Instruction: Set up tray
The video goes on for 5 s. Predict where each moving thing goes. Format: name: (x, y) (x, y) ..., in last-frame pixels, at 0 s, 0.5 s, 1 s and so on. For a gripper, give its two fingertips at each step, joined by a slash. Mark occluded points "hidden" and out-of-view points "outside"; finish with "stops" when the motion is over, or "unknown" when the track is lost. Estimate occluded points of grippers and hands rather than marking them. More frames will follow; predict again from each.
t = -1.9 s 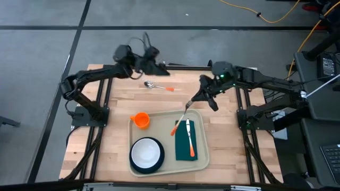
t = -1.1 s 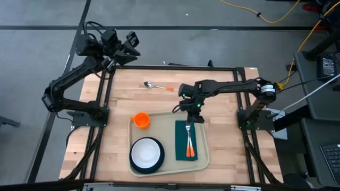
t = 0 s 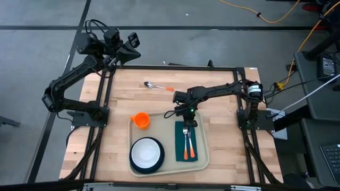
robot's left gripper: (139, 55)/(139, 55) (139, 54)/(139, 55) (139, 54)/(139, 55) (139, 54)/(139, 55) (139, 54)/(139, 55) (139, 55)/(139, 55) (144, 54)/(142, 56) (144, 56)/(140, 60) (141, 58)/(137, 62) (134, 50)/(131, 55) (129, 59)/(128, 63)
robot's right gripper: (184, 127)/(184, 127) (183, 127)/(183, 127) (183, 127)/(183, 126) (183, 125)/(183, 124) (184, 125)/(183, 122) (182, 124)/(181, 119) (176, 115)/(175, 110) (193, 88)/(192, 82) (210, 80)/(207, 73) (216, 77)/(215, 70) (218, 75)/(219, 68)

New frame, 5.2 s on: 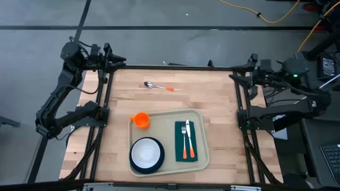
robot's left gripper: (126, 59)/(125, 63) (125, 60)/(125, 64) (130, 62)/(129, 66) (138, 61)/(140, 63) (145, 72)/(147, 72) (141, 78)/(144, 78) (138, 81)/(141, 81) (143, 82)/(146, 82) (143, 83)/(146, 83) (143, 83)/(147, 83) (147, 85)/(150, 85)
robot's right gripper: (228, 75)/(228, 68) (224, 84)/(224, 78) (213, 85)/(213, 82) (207, 85)/(208, 81) (207, 87)/(207, 83) stops

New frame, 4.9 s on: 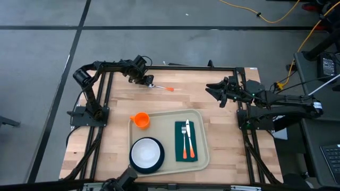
orange-handled spoon: (158, 87) (161, 87) (167, 87) (172, 96) (174, 123) (178, 133) (177, 133) (178, 136) (179, 140) (180, 142) (180, 143)
robot's left gripper: (147, 85)/(150, 85) (150, 85)/(150, 85) (154, 79)/(154, 79) (164, 86)/(164, 86) (167, 106)/(167, 107) (175, 116)/(175, 116) (174, 117)/(174, 117) (174, 123)/(174, 123) (177, 124)/(177, 124) (178, 126)/(178, 126) (178, 129)/(178, 129)

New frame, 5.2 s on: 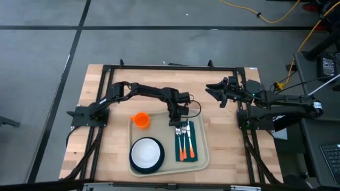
robot's left gripper: (178, 128)/(178, 128) (178, 126)/(178, 126) (178, 126)/(178, 126) (178, 124)/(178, 125) (178, 123)/(178, 126) (178, 120)/(178, 122) (183, 109)/(183, 111) (185, 88)/(184, 92) (171, 64)/(172, 69) (145, 59)/(147, 64) (129, 63)/(131, 68)

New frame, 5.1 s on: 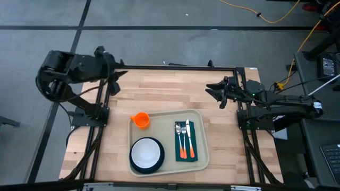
robot's left gripper: (126, 66)/(128, 70) (115, 73)/(118, 77) (127, 87)/(128, 90) (133, 98)/(133, 98) (132, 101)/(132, 101) (127, 98)/(127, 98) (126, 99)/(126, 99) (127, 100)/(127, 100) (129, 107)/(129, 107) (131, 106)/(131, 107) (135, 104)/(135, 104)
robot's right gripper: (205, 89)/(206, 85) (205, 89)/(206, 85) (205, 89)/(206, 85) (201, 100)/(201, 97) (204, 100)/(204, 100) (212, 102)/(212, 102) (216, 104)/(216, 104) (217, 107)/(217, 106) (215, 108)/(215, 108) stops

